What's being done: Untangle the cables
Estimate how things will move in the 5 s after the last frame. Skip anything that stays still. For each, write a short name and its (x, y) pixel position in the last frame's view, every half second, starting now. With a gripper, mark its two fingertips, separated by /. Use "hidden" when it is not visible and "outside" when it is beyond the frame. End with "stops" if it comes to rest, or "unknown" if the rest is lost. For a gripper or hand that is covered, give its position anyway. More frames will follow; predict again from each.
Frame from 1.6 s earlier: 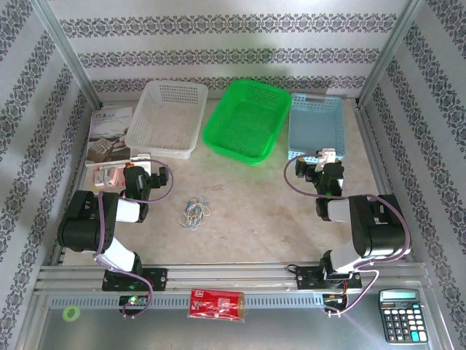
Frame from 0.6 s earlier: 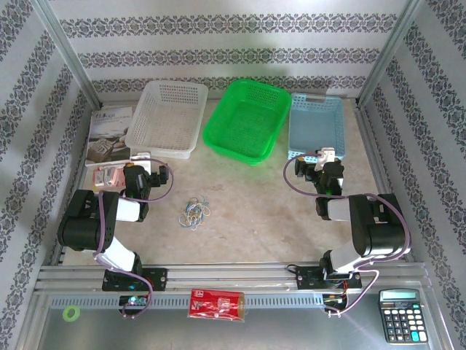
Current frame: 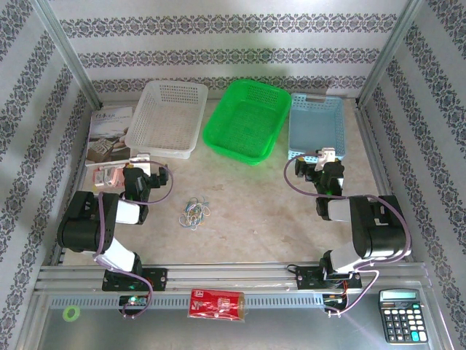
blue cable: (195, 210) (195, 210) (195, 210) (195, 210) hidden (229, 203) (232, 203) (232, 203) (232, 203) (233, 201) (238, 189)
blue cable: (192, 215) (192, 215) (192, 215) (192, 215) hidden (227, 207) (230, 208) (230, 208) (230, 208) (231, 205) (236, 195)
white cable: (195, 215) (195, 215) (195, 215) (195, 216) (195, 217) (229, 209) (232, 209) (232, 209) (232, 209) (232, 206) (235, 194)
yellow cable: (195, 211) (195, 211) (195, 211) (195, 211) hidden (229, 206) (233, 206) (233, 206) (233, 206) (234, 203) (238, 192)
yellow cable: (194, 214) (194, 214) (194, 214) (194, 214) hidden (229, 208) (232, 207) (232, 207) (232, 207) (233, 205) (238, 198)
robot's left gripper: (136, 165)/(161, 164) (127, 159)/(153, 155) (132, 169)/(155, 158) (166, 213)/(191, 208) (184, 215)/(207, 210) (226, 195)/(249, 192) (206, 184)/(230, 181) (185, 190)/(209, 186) (183, 197)/(207, 193) (183, 197)/(207, 193) (189, 190)/(211, 188)
robot's right gripper: (302, 158)/(327, 159) (317, 147)/(341, 155) (300, 145)/(314, 152) (251, 177)/(269, 178) (253, 182)/(273, 183) (257, 182)/(279, 184) (258, 185)/(276, 186) (243, 188)/(253, 187) (242, 190)/(249, 189) (245, 187)/(245, 187) (241, 165)/(241, 165)

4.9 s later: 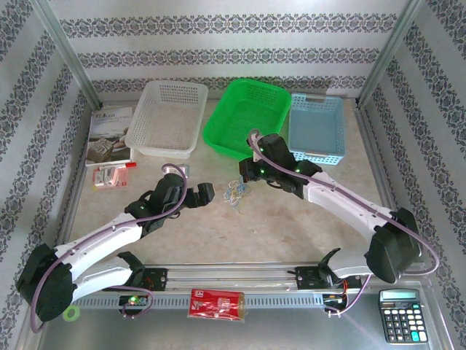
blue cable: (237, 189) (240, 188) (242, 187) (232, 187) (227, 187) (235, 172) (243, 158) (241, 160) (232, 172) (226, 167) (245, 132)
blue cable: (235, 195) (239, 194) (243, 192) (234, 194) (227, 195) (234, 185) (242, 174) (242, 178) (237, 192) (233, 195) (222, 195)
white cable: (234, 194) (239, 193) (244, 192) (233, 196) (226, 199) (234, 188) (242, 177) (242, 181) (238, 194) (233, 199) (222, 201)
yellow cable: (237, 192) (241, 192) (244, 191) (234, 192) (229, 195) (236, 182) (243, 169) (244, 170) (240, 182) (241, 185) (240, 187)
yellow cable: (237, 198) (245, 202) (253, 206) (241, 206) (238, 207) (239, 197) (241, 188) (242, 189) (244, 198) (241, 199) (234, 203)
robot's left gripper: (188, 190)/(211, 188) (193, 186)/(215, 187) (205, 185)/(226, 192) (215, 181)/(235, 189) (217, 178)/(237, 186) (221, 188)/(231, 192) (218, 195)/(226, 198) (214, 187)/(228, 192) (222, 171)/(238, 181) (230, 182)/(237, 186) (224, 198)/(228, 200)
robot's right gripper: (241, 167)/(241, 167) (238, 162)/(238, 162) (233, 163)/(233, 163) (229, 163)/(229, 163) (226, 163)/(226, 163) (221, 146)/(221, 146) (255, 91)/(255, 91) (252, 101)/(252, 101) (230, 126)/(230, 126) (220, 119)/(220, 119) (269, 60)/(269, 60)

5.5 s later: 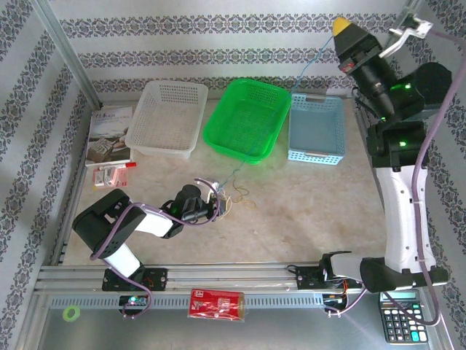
blue cable: (277, 115) (301, 61) (333, 79) (315, 79) (293, 85) (264, 92) (242, 103) (234, 124) (232, 129) stops
blue cable: (221, 196) (221, 196) (222, 196) (236, 213) (245, 218) stops
white cable: (221, 202) (221, 202) (224, 202) (228, 210) (232, 215) stops
robot's left gripper: (224, 201)/(227, 202) (223, 203)/(227, 204) (223, 201)/(230, 204) (221, 179)/(238, 187) (203, 174)/(225, 179) (196, 177)/(218, 181) (186, 176)/(209, 179) (188, 179)/(210, 181) (189, 180)/(212, 182) (194, 188)/(216, 188) (200, 188)/(221, 188)
robot's right gripper: (337, 22)/(337, 22) outside outside (355, 7)/(356, 7) (332, 4)/(332, 4) (291, 1)/(292, 1) (258, 55)/(258, 56) (246, 86)/(257, 89) (248, 105)/(259, 107) (244, 172)/(255, 172) (239, 183)/(249, 184)

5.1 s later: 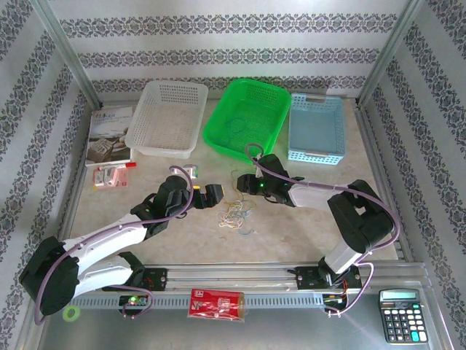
yellow cable: (240, 187) (239, 187) (235, 186) (232, 181) (231, 177) (230, 175) (251, 159) (288, 135) (301, 132) (309, 136) (313, 137)
robot's left gripper: (201, 188)/(221, 188) (203, 187)/(223, 187) (203, 188)/(223, 188) (203, 186)/(223, 189) (213, 185)/(232, 192) (226, 180)/(239, 185) (228, 186)/(236, 189) (222, 182)/(237, 188) (214, 177)/(233, 183) (208, 177)/(228, 182) (208, 177)/(227, 182)
robot's right gripper: (239, 184)/(248, 185) (240, 185)/(243, 185) (239, 177)/(239, 177) (240, 165)/(240, 165) (236, 164)/(236, 164) (231, 167)/(231, 167) (236, 140)/(236, 140) (292, 111)/(292, 111) (317, 112)/(317, 112) (324, 112)/(324, 112) (321, 116)/(321, 116)

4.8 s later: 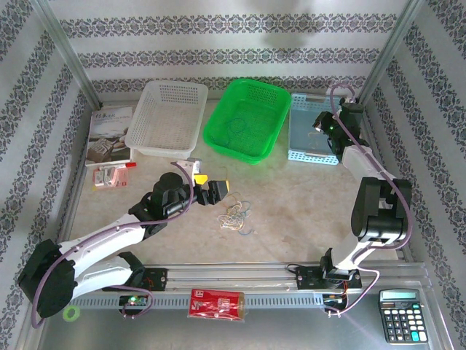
yellow cable: (313, 138) (312, 136) (308, 120) (280, 131) (251, 142) (223, 153) (221, 160) (219, 167) (218, 171) (220, 169) (218, 164)
yellow cable: (232, 202) (232, 202) (230, 198) (230, 195) (229, 193) stops
robot's left gripper: (208, 177)/(228, 182) (208, 177)/(227, 182) (206, 165)/(226, 168) (213, 135)/(227, 141) (217, 133)/(228, 140) (211, 139)/(221, 147) (198, 143)/(212, 157) (204, 147)/(216, 160) (212, 154)/(215, 158) (215, 157)/(216, 157) (212, 152)/(213, 153)
robot's right gripper: (321, 117)/(321, 117) (320, 113)/(320, 113) (312, 99)/(313, 99) (264, 94)/(264, 94) (228, 120)/(228, 120) (219, 133)/(219, 133) (220, 143)/(220, 143) (212, 152)/(212, 152) (209, 154)/(209, 154) (211, 152)/(217, 149) (233, 163)/(244, 162)

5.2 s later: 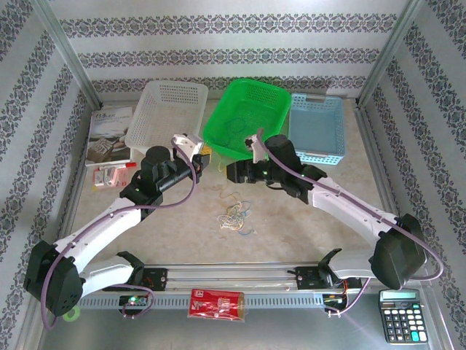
yellow cable: (218, 161) (218, 158) (219, 159) (207, 154) (187, 144) (167, 133) stops
robot's left gripper: (211, 151)/(211, 151) (211, 145)/(211, 145) (211, 146)/(211, 146) (205, 136)/(206, 136) (174, 106)/(174, 106) (176, 116)/(177, 116) (161, 107)/(183, 108) (164, 118)/(186, 115) (166, 158)/(185, 151) (163, 159)/(182, 151) (169, 160)/(187, 153)
robot's right gripper: (226, 170)/(237, 168) (222, 170)/(235, 167) (230, 162)/(231, 162) (247, 174)/(247, 174) (245, 178)/(255, 177) (250, 183)/(260, 182) (247, 187)/(258, 186) (239, 189)/(250, 188) (218, 192)/(230, 188) (221, 203)/(227, 200) (230, 204)/(230, 204)

